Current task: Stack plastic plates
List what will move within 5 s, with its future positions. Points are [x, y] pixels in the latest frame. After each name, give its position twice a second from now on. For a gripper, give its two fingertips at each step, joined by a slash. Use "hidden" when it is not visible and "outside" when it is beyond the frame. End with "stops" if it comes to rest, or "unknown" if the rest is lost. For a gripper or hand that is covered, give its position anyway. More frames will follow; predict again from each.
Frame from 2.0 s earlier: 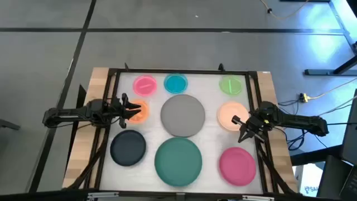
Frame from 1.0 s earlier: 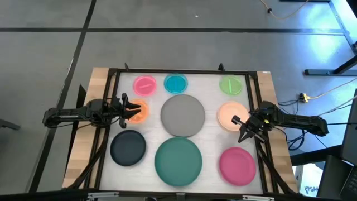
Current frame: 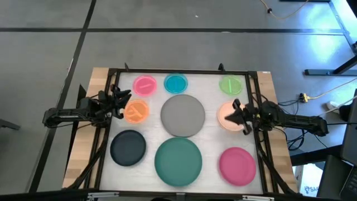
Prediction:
large dark green plate: [178, 161] [178, 161] [178, 161] [178, 161] [178, 161] [178, 162] [188, 165] [188, 157] [185, 126] [184, 118] [183, 116]
robot's left gripper: [131, 91]/[131, 94] [140, 96]/[140, 100] [148, 99]/[148, 103] stops
robot's right gripper: [225, 117]/[225, 117] [224, 103]/[224, 103] [216, 108]/[216, 108] [197, 131]/[197, 131] [187, 141]/[187, 137] [188, 144]/[188, 139] [188, 141]/[188, 141] [187, 135]/[187, 135] [190, 102]/[190, 102] [190, 89]/[190, 89] [190, 95]/[190, 95]

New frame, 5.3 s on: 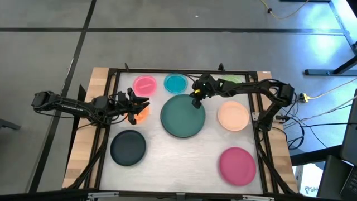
medium magenta plate: [237, 166] [237, 166] [237, 166] [236, 167] [235, 167] [233, 168] [224, 166] [197, 131] [190, 121] [185, 116] [185, 116]
robot's right gripper: [190, 96]/[190, 95] [194, 103]/[195, 99] [217, 133]/[216, 128] [230, 148]/[229, 144] [231, 150]/[231, 145] [229, 151]/[229, 149] [223, 147]/[223, 147] [205, 114]/[205, 114] [197, 96]/[197, 96] [192, 102]/[192, 102] [191, 103]/[192, 102]

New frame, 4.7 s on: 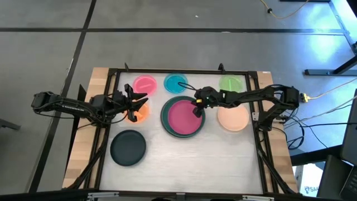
medium peach plate: [233, 116] [233, 116] [233, 116] [233, 116] [233, 115] [227, 111] [215, 104] [193, 105] [186, 111] [186, 113] [186, 114]
robot's left gripper: [147, 94]/[148, 98] [147, 94]/[148, 98] [147, 94]/[148, 98] [147, 94]/[148, 98] [147, 94]/[148, 98] [147, 94]/[148, 98] [147, 94]/[148, 98] [147, 94]/[148, 98] [147, 94]/[148, 98] [147, 94]/[148, 98] [160, 99]/[160, 103]
robot's right gripper: [192, 102]/[192, 102] [191, 104]/[193, 101] [209, 115]/[210, 111] [222, 125]/[223, 121] [223, 127]/[224, 123] [224, 125]/[224, 125] [213, 118]/[213, 118] [194, 120]/[194, 120] [186, 126]/[186, 126] [187, 130]/[187, 127] [200, 135]/[199, 129]

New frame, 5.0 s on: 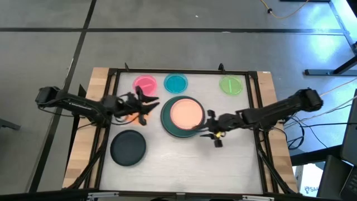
medium dark navy plate: [128, 148] [128, 148] [128, 148] [127, 148] [127, 148] [124, 147] [122, 143] [122, 142] [122, 142] [125, 139] [149, 127]
robot's left gripper: [160, 99]/[160, 103] [170, 115]/[171, 119] [153, 142]/[155, 145] [145, 153]/[148, 155] [145, 152]/[147, 155] [141, 153]/[144, 156] [137, 151]/[140, 153] [135, 150]/[137, 153] [134, 149]/[137, 152] [137, 150]/[137, 150] [154, 143]/[154, 143]
robot's right gripper: [200, 135]/[199, 129] [209, 137]/[208, 131] [209, 134]/[208, 128] [208, 131]/[208, 125] stops

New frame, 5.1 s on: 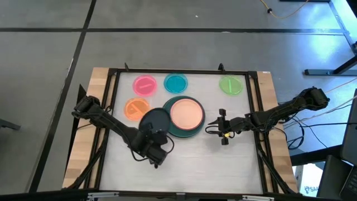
medium dark navy plate: [155, 124] [180, 111] [183, 112] stops
small translucent orange plate: [137, 109] [137, 109] [137, 109] [137, 109] [137, 109] [137, 109] [137, 109] [137, 108] [143, 108] [156, 107] [174, 106]
robot's left gripper: [158, 141]/[158, 141] [180, 129]/[180, 129] [185, 123]/[185, 123] [184, 123]/[185, 126] [169, 124]/[170, 128] [149, 121]/[150, 124] [143, 119]/[144, 121] [142, 118]/[143, 120] [142, 118]/[143, 118] [156, 115]/[156, 115] [173, 113]/[173, 113]

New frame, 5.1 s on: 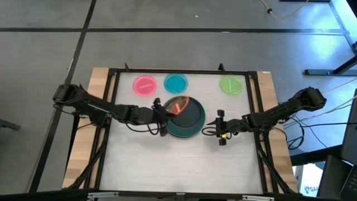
small translucent orange plate: [177, 106] [184, 108] [184, 111] stops
robot's left gripper: [176, 115]/[176, 115] [184, 116]/[184, 117] [183, 115]/[184, 117] [176, 114]/[177, 117] [160, 102]/[161, 104] [152, 95]/[153, 97] [147, 92]/[148, 95] [146, 92]/[148, 95] [149, 95]/[150, 97] [145, 94]/[146, 97] [147, 96]/[147, 96]

